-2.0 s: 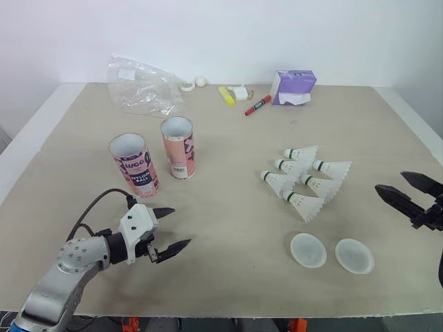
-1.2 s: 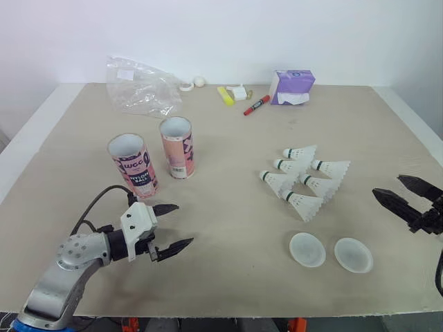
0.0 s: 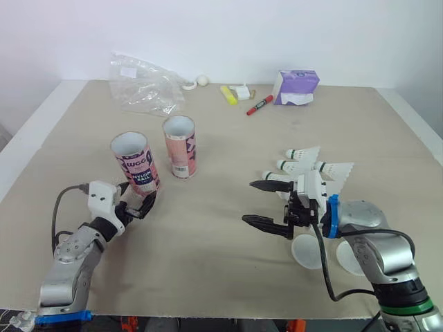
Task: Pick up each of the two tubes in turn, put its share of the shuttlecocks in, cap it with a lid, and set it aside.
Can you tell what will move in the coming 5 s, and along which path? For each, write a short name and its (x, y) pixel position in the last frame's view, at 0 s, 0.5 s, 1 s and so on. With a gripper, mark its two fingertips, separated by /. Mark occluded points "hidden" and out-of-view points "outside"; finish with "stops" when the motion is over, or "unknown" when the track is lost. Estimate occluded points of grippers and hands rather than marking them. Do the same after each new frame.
pink shuttlecock tube: (137, 165) (140, 164) (142, 163) (144, 161) (145, 160) (143, 162) (183, 189) (203, 205) (209, 208) stops
left gripper: (131, 181)/(156, 190) (137, 174)/(164, 183) (141, 174)/(168, 183) (143, 172)/(170, 181) (146, 169)/(170, 178) (145, 173)/(167, 183) (179, 195)/(186, 216) (195, 206)/(193, 231) (199, 207)/(196, 231) stops
right gripper: (242, 218)/(249, 184) (239, 214)/(248, 182) (239, 215)/(248, 183) (239, 216)/(248, 183) (242, 217)/(251, 184) (242, 221)/(251, 187) (248, 237)/(256, 199) (249, 241)/(259, 202) (277, 220)/(297, 192) (296, 220)/(327, 209) (294, 216)/(324, 212)

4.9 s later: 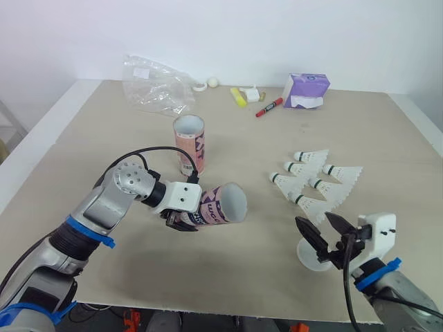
white shuttlecock: (313, 207) (313, 207) (314, 207) (302, 196) (291, 185) (257, 186) (229, 195) (223, 196) stops
right gripper: (296, 217)/(325, 212) (289, 210)/(320, 211) (293, 205)/(309, 210) (288, 201)/(300, 201) (283, 196)/(291, 193) (252, 199)/(259, 195) (247, 214)/(255, 174) (273, 192)/(300, 172) (276, 199)/(302, 189) (262, 185)/(292, 185) (276, 181)/(284, 182)

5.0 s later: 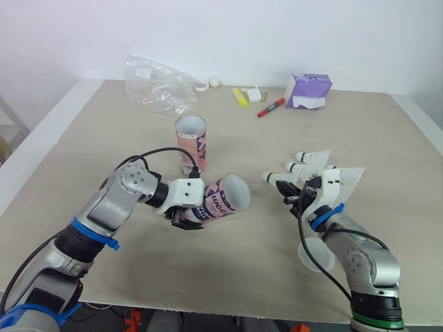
white shuttlecock: (283, 181) (290, 152) (269, 169) (227, 193) (226, 193) (226, 193) (226, 193) (226, 193) (226, 193) (226, 193) hidden
white shuttlecock: (332, 190) hidden (332, 190) hidden (332, 190) (332, 190) (332, 191) (336, 185) (342, 175) (329, 172) (288, 180)
right gripper: (276, 181)/(284, 182) (283, 158)/(291, 156) (269, 185)/(276, 180) (246, 210)/(249, 178) (324, 193)/(354, 179) (321, 191)/(349, 186) (315, 192)/(343, 192) (317, 188)/(339, 188) (326, 179)/(338, 178) (320, 179)/(327, 170) (292, 189)/(298, 163)

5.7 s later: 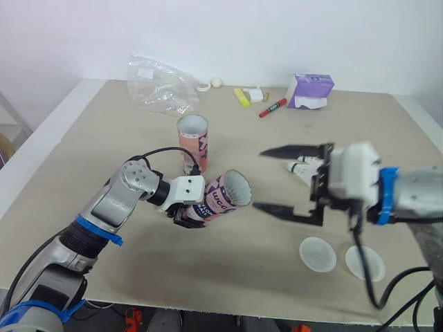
pink shuttlecock tube: (218, 197) (219, 198) (219, 197) (216, 196) (215, 194) (222, 196) (242, 204) stops
white shuttlecock: (230, 191) (230, 192) (230, 192) hidden hidden (231, 189) (245, 195) stops
round white plastic lid: (318, 255) (318, 255) (317, 254) (314, 251) (313, 249) (318, 254) (318, 254) (318, 254) (317, 253) (315, 251) (308, 243)
left gripper: (206, 201)/(206, 226) (207, 201)/(205, 226) (207, 200)/(206, 225) (205, 199)/(204, 224) (204, 198)/(203, 223) (215, 202)/(217, 225) (245, 212)/(250, 236) stops
right gripper: (252, 204)/(259, 154) (256, 180)/(260, 164) (224, 191)/(225, 187) (214, 196)/(214, 192) (225, 189)/(225, 185) (278, 182)/(279, 177) (311, 223)/(312, 217) (317, 239)/(320, 220) (309, 250)/(316, 221) (310, 249)/(315, 225) (304, 231)/(305, 226)

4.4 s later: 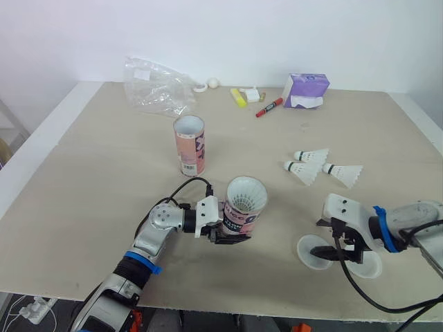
round white plastic lid: (316, 252) (314, 250) (284, 215) (258, 188) (252, 191) (249, 192) (248, 193) (248, 191) (248, 191) (246, 190) (244, 190)
right gripper: (309, 252)/(316, 223) (310, 238)/(311, 234) (278, 201)/(279, 197) (251, 173)/(251, 167) (245, 176)/(245, 170) (243, 177)/(242, 172) (242, 179)/(241, 174) (243, 177)/(241, 159) (246, 180)/(245, 172) (237, 189)/(237, 185) (233, 191)/(233, 187)

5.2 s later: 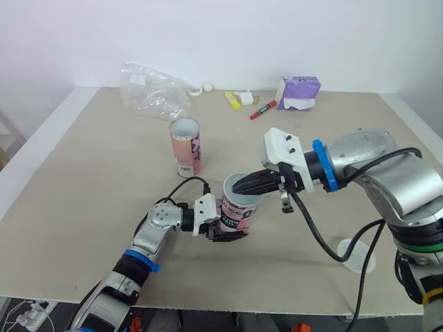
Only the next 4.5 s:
pink shuttlecock tube: (239, 204) (244, 205) (243, 205) (243, 207) (241, 207) (235, 206) (231, 205) (228, 206) (260, 202) (399, 184)
round white plastic lid: (243, 190) (248, 192) (247, 190) (247, 192) (245, 192) (237, 192) (233, 191) (229, 192) (265, 187) (420, 159)
left gripper: (244, 210)/(248, 234) (246, 211)/(251, 237) (245, 207)/(249, 239) (235, 203)/(238, 238) (217, 201)/(221, 235) (208, 207)/(213, 243) (206, 212)/(211, 248) (206, 212)/(211, 249) (207, 210)/(213, 246) (216, 211)/(220, 249)
right gripper: (233, 191)/(233, 187) (275, 166)/(275, 161) (286, 231)/(290, 218) (255, 245)/(265, 213) (236, 240)/(249, 209) (221, 237)/(237, 207) (212, 234)/(229, 205) (205, 234)/(221, 205) (233, 225)/(249, 202) (353, 193)/(382, 179)

